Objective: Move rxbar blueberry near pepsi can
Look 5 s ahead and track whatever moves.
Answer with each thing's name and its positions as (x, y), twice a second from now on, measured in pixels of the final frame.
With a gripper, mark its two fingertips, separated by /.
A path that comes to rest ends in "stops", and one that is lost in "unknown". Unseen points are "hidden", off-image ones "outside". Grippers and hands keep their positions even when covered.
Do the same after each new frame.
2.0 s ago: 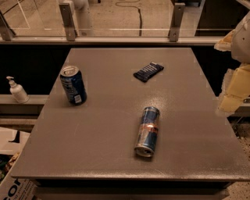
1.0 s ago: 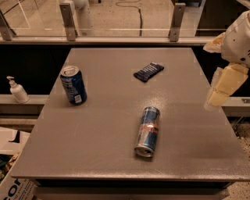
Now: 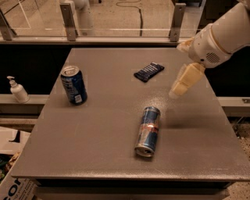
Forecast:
robot gripper with yellow fingers: (172, 96)/(178, 47) (167, 93)/(176, 47) (161, 91)/(173, 46) (155, 88)/(170, 47) (149, 86)/(165, 48) (146, 86)/(162, 52) (145, 86)/(159, 54) (143, 84)/(156, 57) (143, 79)/(152, 61) (145, 74)/(149, 65) (147, 71)/(149, 66)

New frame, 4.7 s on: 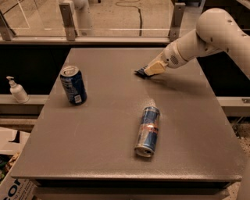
robot gripper with yellow fingers: (145, 72)/(148, 66) (148, 71)/(150, 66) (148, 71)/(151, 65) (147, 72)/(151, 64) (146, 73)/(151, 63) (146, 78)/(156, 58) (145, 82)/(161, 54) (145, 80)/(157, 58) (146, 78)/(155, 61) (146, 75)/(153, 62) (147, 69)/(150, 61)

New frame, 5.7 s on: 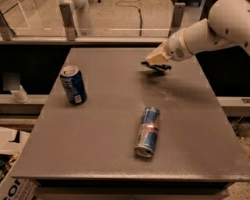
dark blue rxbar blueberry bar: (156, 66) (144, 69) (130, 71) (116, 73) (104, 74) (97, 78) (96, 80) (97, 82) (98, 82) stops
robot gripper with yellow fingers: (147, 62)/(146, 59) (138, 61)/(137, 58) (127, 61)/(125, 57) (113, 61)/(112, 58) (100, 61)/(99, 58) (92, 64)/(91, 61) (88, 67)/(87, 64) (88, 71)/(87, 68) (88, 73)/(88, 70) (89, 75)/(88, 72) (89, 77)/(88, 74)

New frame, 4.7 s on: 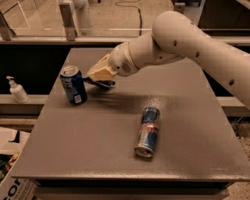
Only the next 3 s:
dark blue rxbar blueberry bar: (98, 82) (99, 84) (98, 88) stops
blue pepsi can: (73, 86) (72, 86) (67, 88) stops
robot gripper with yellow fingers: (89, 76)/(88, 73) (89, 82)/(91, 71) (89, 95)/(98, 60) (93, 95)/(104, 57) (104, 95)/(115, 55) (117, 93)/(129, 54) (131, 92)/(143, 53)

